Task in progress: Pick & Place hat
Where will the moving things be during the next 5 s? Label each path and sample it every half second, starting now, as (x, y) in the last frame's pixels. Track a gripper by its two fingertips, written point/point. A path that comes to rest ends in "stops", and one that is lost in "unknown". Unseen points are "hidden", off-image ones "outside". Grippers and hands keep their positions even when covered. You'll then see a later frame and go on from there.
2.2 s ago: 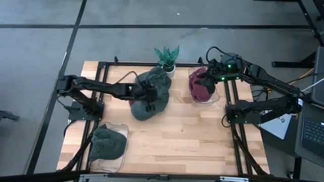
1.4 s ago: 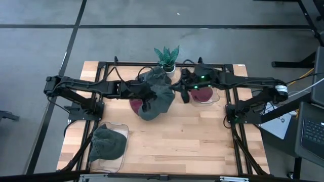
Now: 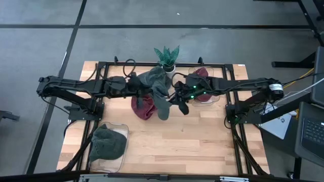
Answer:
dark green cap: (160, 101) (157, 98) (155, 95) (156, 96) (157, 97) (159, 98) (162, 102) (165, 107) (169, 112) (170, 115) (170, 116)
robot's left gripper: (153, 88)/(154, 89) (148, 78)/(149, 78) (152, 86)/(153, 87) (156, 89)/(156, 89) (156, 90)/(157, 91) (157, 92)/(158, 92) (156, 95)/(156, 98) (157, 97)/(156, 103) (162, 101)/(160, 108) (163, 97)/(161, 104) (166, 104)/(164, 110)
robot's right gripper: (167, 104)/(167, 103) (171, 101)/(171, 97) (167, 88)/(168, 82) (161, 96)/(161, 89) (161, 94)/(161, 87) (160, 96)/(160, 95) (167, 106)/(167, 106) (170, 110)/(170, 110) (168, 108)/(168, 108) stops

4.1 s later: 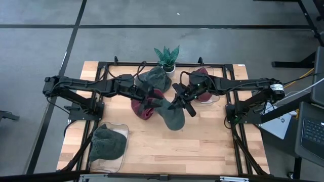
dark green cap: (170, 114) (170, 115) (170, 116) (171, 117) (162, 117) (155, 118) (148, 124) (139, 134) (126, 138) (119, 138) (119, 141)
robot's left gripper: (163, 99)/(161, 106) (163, 100)/(161, 106) (166, 104)/(164, 110) (162, 111)/(162, 112) (159, 110)/(159, 111) (151, 112)/(151, 112) (146, 117)/(146, 117) (133, 130)/(133, 130) (124, 131)/(124, 131) (117, 136)/(117, 136) (121, 136)/(121, 136)
robot's right gripper: (168, 109)/(168, 108) (168, 108)/(168, 108) (167, 108)/(167, 108) (167, 108)/(167, 107) (172, 108)/(169, 104) (178, 100)/(177, 95) (181, 97)/(182, 92) (180, 99)/(182, 96) (186, 108)/(187, 103) (186, 108)/(187, 103) (188, 109)/(188, 104)

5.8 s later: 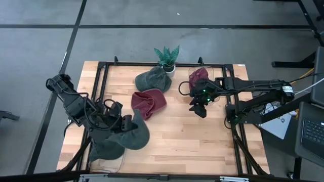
dark green cap: (130, 132) (129, 135) (117, 148) (133, 128) (138, 109) (143, 89) (140, 85) (134, 100) (112, 134) (113, 145) (109, 146)
robot's left gripper: (137, 126)/(138, 126) (133, 129)/(134, 129) (123, 139)/(124, 139) (139, 126)/(140, 126) (142, 105)/(142, 106) (142, 83)/(143, 83) (141, 80)/(142, 81) (135, 99)/(135, 99) (117, 126)/(117, 126) (117, 141)/(118, 141) (114, 137)/(115, 137)
robot's right gripper: (190, 110)/(190, 105) (190, 110)/(190, 105) (190, 110)/(190, 105) (190, 111)/(191, 106) (186, 110)/(185, 105) (168, 121)/(166, 114) (147, 130)/(147, 123) (158, 128)/(157, 122) (170, 120)/(169, 113) (171, 116)/(170, 109) (172, 116)/(171, 109)

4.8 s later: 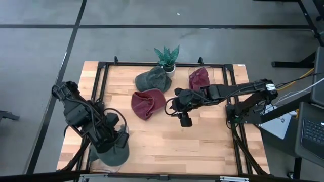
dark green cap: (111, 149) (105, 143) (102, 143) (105, 142) (107, 143) (107, 145) (107, 145) (107, 145) (107, 144) (107, 144) (116, 139)
clear plastic container: (109, 148) (109, 148) (109, 148) (109, 148) (109, 148) (109, 148) (109, 148) (109, 148) (109, 148) (109, 148) (116, 143)
robot's left gripper: (118, 142)/(118, 142) (106, 133)/(107, 133) (107, 131)/(107, 131) (117, 131)/(117, 131) (116, 141)/(116, 141) (105, 145)/(110, 146) (97, 143)/(105, 146) (120, 133)/(122, 139) (123, 129)/(123, 129) (123, 131)/(123, 131) (131, 130)/(131, 130)
robot's right gripper: (172, 116)/(170, 109) (174, 116)/(172, 109) (173, 115)/(171, 108) (172, 113)/(171, 106) (172, 113)/(171, 106) (171, 113)/(170, 106) (171, 113)/(170, 106) (171, 112)/(170, 105) (171, 111)/(171, 104) (177, 105)/(177, 98) (179, 103)/(180, 95)

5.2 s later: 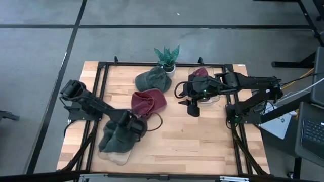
dark green cap: (119, 137) (138, 139) (154, 141) (154, 141) (155, 141) (158, 142) (169, 140) stops
clear plastic container: (119, 141) (141, 139) (158, 139) (158, 139) (159, 139) (161, 140) (174, 142) stops
robot's left gripper: (139, 127)/(139, 127) (161, 122)/(161, 122) (170, 121)/(170, 121) (172, 116)/(172, 116) (136, 122)/(136, 122) (147, 124)/(147, 124) (170, 108)/(170, 108) (166, 105)/(166, 105) (141, 95)/(141, 95) (131, 98)/(131, 98) (129, 98)/(129, 98)
robot's right gripper: (179, 103)/(180, 95) (181, 103)/(181, 96) (188, 100)/(188, 92) (189, 100)/(189, 92) (190, 100)/(190, 92) (189, 99)/(189, 91) (189, 99)/(189, 91) (191, 98)/(191, 91) (189, 88)/(191, 82) (182, 90)/(185, 85) (176, 89)/(180, 85)

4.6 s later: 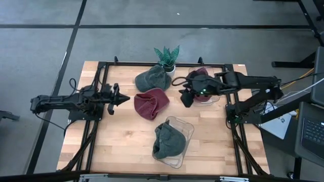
robot's right gripper: (180, 90)/(184, 85) (176, 88)/(179, 84) (176, 89)/(179, 85) (164, 93)/(167, 87) (160, 101)/(161, 95) (159, 114)/(156, 108) (156, 110)/(154, 105) (155, 100)/(158, 96) (151, 107)/(152, 99) (156, 118)/(155, 109) (156, 115)/(155, 109)

